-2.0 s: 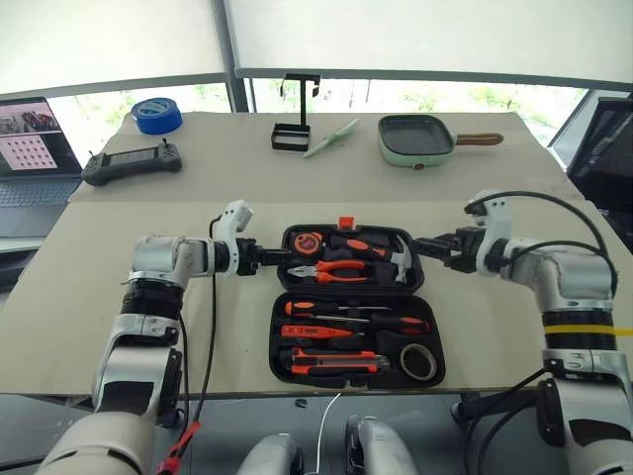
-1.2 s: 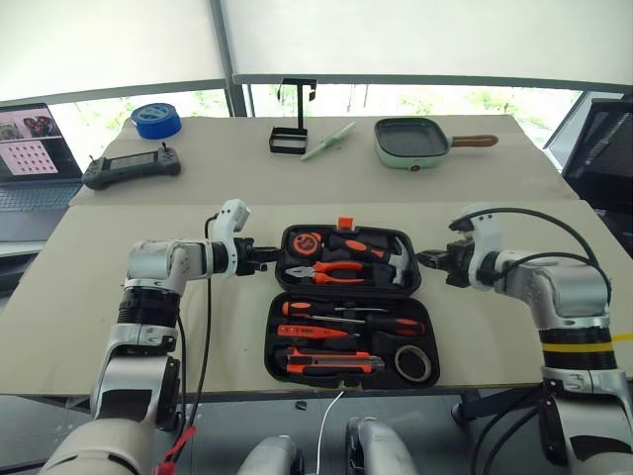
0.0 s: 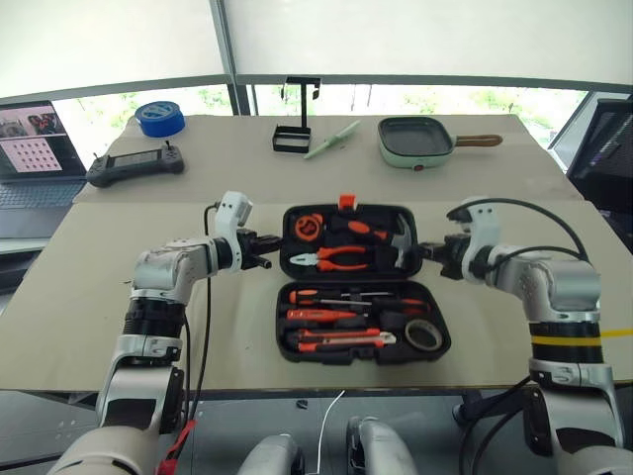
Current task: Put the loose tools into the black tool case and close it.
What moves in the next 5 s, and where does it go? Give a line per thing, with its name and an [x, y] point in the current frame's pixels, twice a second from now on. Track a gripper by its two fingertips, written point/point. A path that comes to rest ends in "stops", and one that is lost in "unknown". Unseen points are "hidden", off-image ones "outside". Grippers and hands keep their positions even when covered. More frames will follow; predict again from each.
black tool case: [358, 284] [356, 277] [353, 269] [346, 274] [345, 275] [342, 275] [341, 274] [343, 274] [347, 262] [349, 251] [341, 272]
left gripper: [290, 240]/[287, 245] [286, 235]/[283, 240] [283, 230]/[279, 235] [223, 239]/[252, 259] [254, 234]/[269, 245] [294, 231]/[293, 235] [303, 230]/[299, 235] [300, 229]/[296, 234] [293, 218]/[291, 223] [285, 211]/[283, 217] [267, 234]/[271, 242]
right gripper: [412, 245]/[409, 250] [422, 247]/[418, 251] [431, 248]/[426, 252] [466, 271]/[433, 288] [433, 246]/[416, 255] [408, 231]/[404, 235] [402, 232]/[398, 236] [399, 232]/[396, 237] [408, 223]/[405, 228] [418, 222]/[414, 227] [423, 257]/[414, 266]

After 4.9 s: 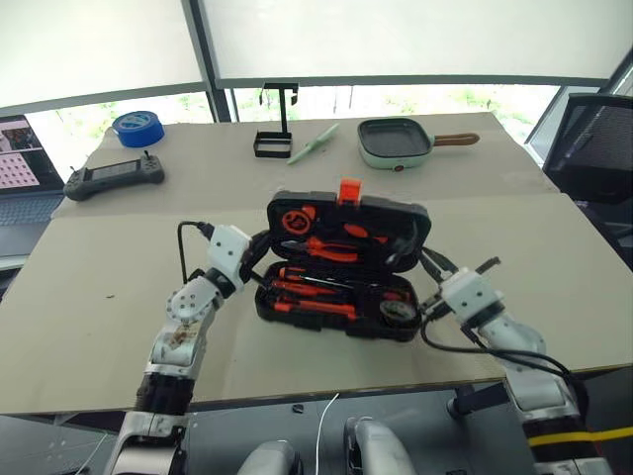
black tool case: [343, 265] [330, 299] [335, 298] [335, 294] [356, 279] [361, 277] [360, 278] [361, 279] [361, 279] [358, 277] [356, 274]
left gripper: [278, 229]/[276, 235] [224, 255]/[250, 274] [243, 247]/[260, 261] [287, 232]/[288, 236] [286, 247]/[288, 250] [315, 251]/[317, 255] [346, 260]/[347, 264] [348, 261]/[349, 265] [352, 264]/[353, 268] [355, 265]/[356, 269] [361, 268]/[362, 272]
right gripper: [421, 246]/[415, 250] [428, 300]/[408, 327] [408, 339]/[396, 361] [383, 351]/[379, 355] [418, 303]/[415, 306] [419, 299]/[416, 302] [406, 305]/[403, 308] [388, 331]/[385, 334] [383, 320]/[380, 323] [383, 312]/[380, 315] [384, 295]/[381, 298]

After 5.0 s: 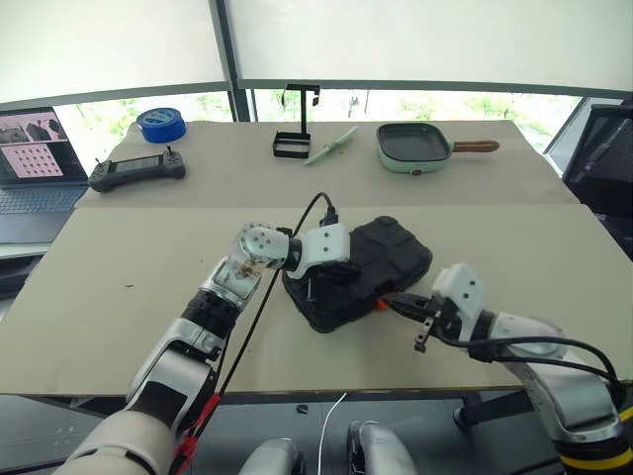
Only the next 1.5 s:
left gripper: [361, 268]/[362, 272] [357, 268]/[358, 272] [345, 264]/[346, 271] [328, 259]/[329, 271]
right gripper: [384, 295]/[381, 298] [395, 308]/[392, 312] [392, 297]/[388, 303] [403, 301]/[397, 310]

